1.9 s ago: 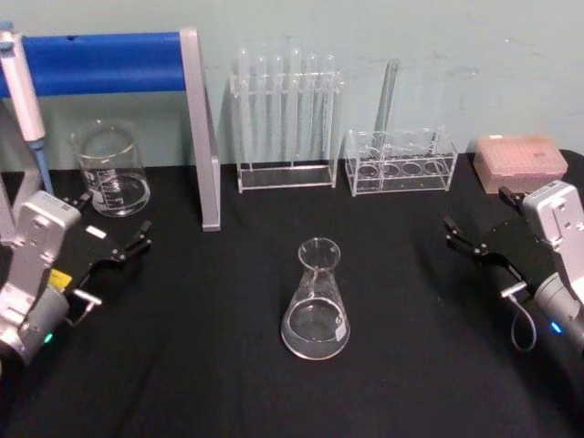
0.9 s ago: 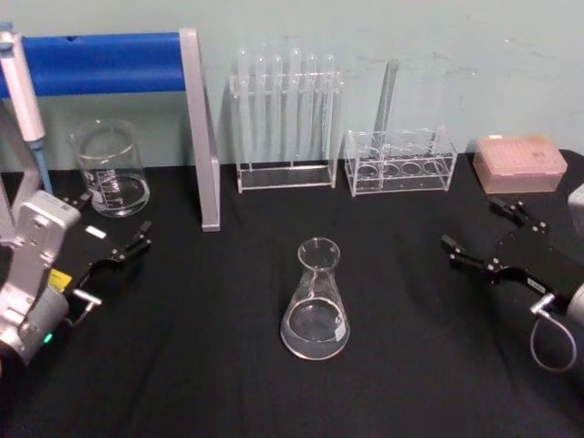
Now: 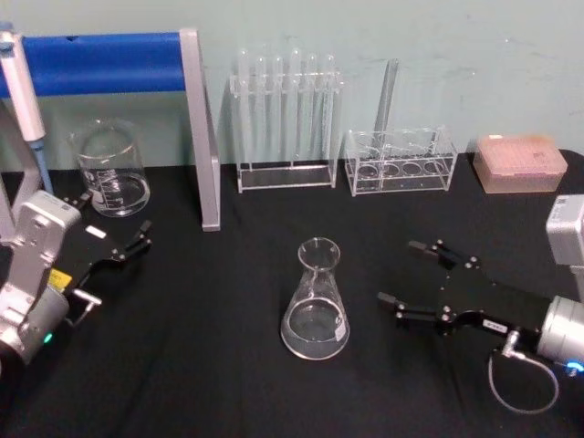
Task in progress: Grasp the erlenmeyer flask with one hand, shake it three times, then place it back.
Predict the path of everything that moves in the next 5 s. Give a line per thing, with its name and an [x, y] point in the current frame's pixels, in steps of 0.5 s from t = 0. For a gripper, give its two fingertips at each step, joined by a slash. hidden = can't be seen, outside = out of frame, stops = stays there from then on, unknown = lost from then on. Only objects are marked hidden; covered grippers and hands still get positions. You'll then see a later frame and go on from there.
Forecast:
glass erlenmeyer flask: [316, 301] [316, 301] [316, 301] [316, 301] [316, 301] [316, 301] [316, 301] [316, 302] [311, 280] [345, 234] [382, 208]
robot's right gripper: [387, 298]/[417, 249] [350, 307]/[374, 259] [317, 300]/[342, 252] [306, 292]/[331, 246] [306, 291]/[331, 246] [307, 291]/[331, 246] [311, 281]/[325, 255] [313, 278]/[324, 257] [309, 263]/[322, 241] [343, 199]/[362, 183] [398, 174]/[422, 163]

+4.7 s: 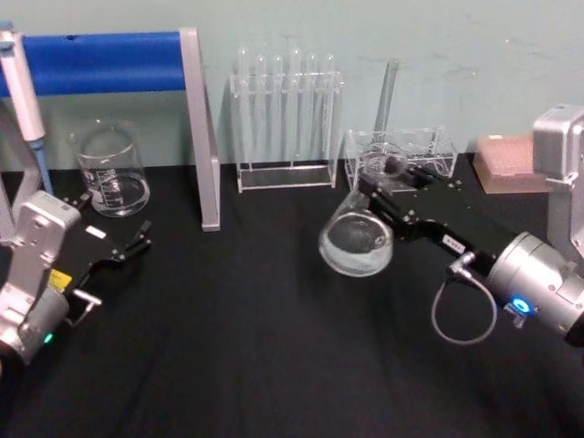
glass erlenmeyer flask: [363, 214] [394, 203] [329, 216] [273, 238] [333, 224] [423, 202] [450, 199] [374, 209] [280, 228] [281, 221] [388, 195]
robot's right gripper: [367, 183]/[389, 170] [401, 173]/[425, 162] [336, 186]/[358, 170] [261, 215]/[280, 194] [297, 193]/[318, 175] [427, 168]/[452, 156] [469, 169]/[495, 160] [391, 178]/[414, 165] [280, 200]/[300, 181] [278, 194]/[298, 175] [386, 167]/[409, 154]

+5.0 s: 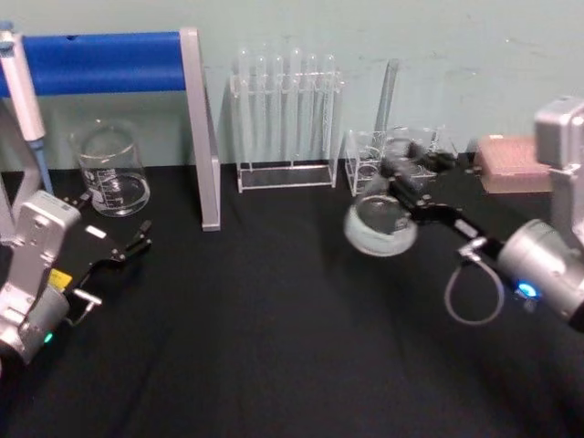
glass erlenmeyer flask: [388, 195] [450, 192] [394, 200] [338, 209] [282, 217] [394, 203] [434, 197] [406, 208] [364, 226] [322, 245] [298, 272]
robot's right gripper: [386, 167]/[409, 154] [457, 161]/[483, 151] [397, 167]/[419, 155] [288, 193]/[307, 176] [275, 191]/[294, 173] [397, 168]/[421, 156] [464, 166]/[490, 157] [374, 175]/[396, 162] [311, 190]/[330, 173] [307, 208]/[325, 190] [294, 247]/[309, 226]

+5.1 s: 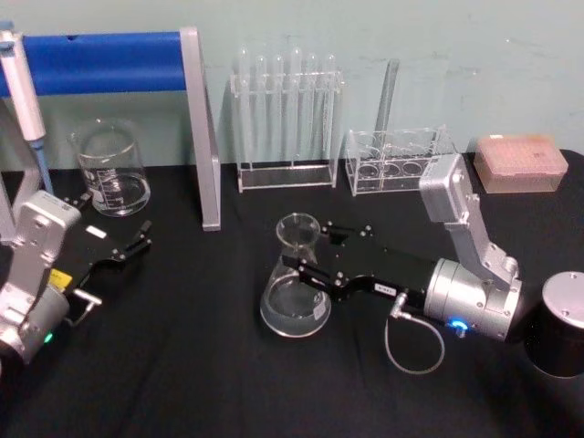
glass erlenmeyer flask: [296, 278] [289, 293] [287, 298] [287, 301] [287, 305] stops
robot's right gripper: [292, 252]/[306, 231] [284, 268]/[297, 247] [282, 273]/[295, 252] [280, 276]/[293, 255] [279, 280]/[292, 259] [279, 283]/[292, 262] [279, 284]/[292, 263] [279, 285]/[292, 264] [273, 297]/[298, 255] [272, 298]/[300, 252] [276, 302]/[303, 256]

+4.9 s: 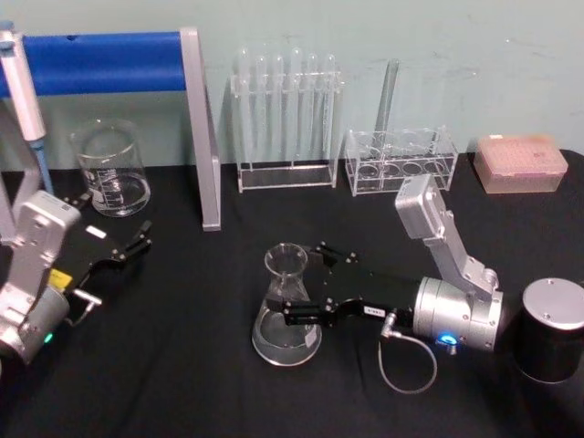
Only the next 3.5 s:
robot's right gripper: [273, 299]/[301, 253] [311, 318]/[339, 271] [384, 285]/[423, 254] [376, 240]/[423, 217] [359, 241]/[403, 219] stops

